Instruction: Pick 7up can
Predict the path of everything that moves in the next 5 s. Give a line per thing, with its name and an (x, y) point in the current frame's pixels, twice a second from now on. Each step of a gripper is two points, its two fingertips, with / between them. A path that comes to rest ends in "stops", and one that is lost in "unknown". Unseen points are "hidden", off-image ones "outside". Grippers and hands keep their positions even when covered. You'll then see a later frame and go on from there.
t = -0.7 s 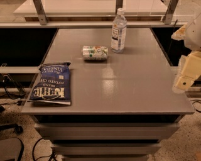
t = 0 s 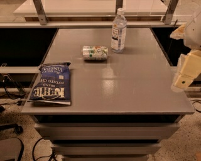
robot gripper: (176, 90)/(171, 36) (160, 85)/(152, 32) (145, 82)/(136, 31) (132, 79)/(122, 29) (120, 70)/(106, 24) (110, 65)/(95, 24) (102, 64)/(91, 28) (98, 64)/(92, 34) (97, 66)/(93, 39) (97, 65)/(95, 45) (95, 60)/(95, 48)

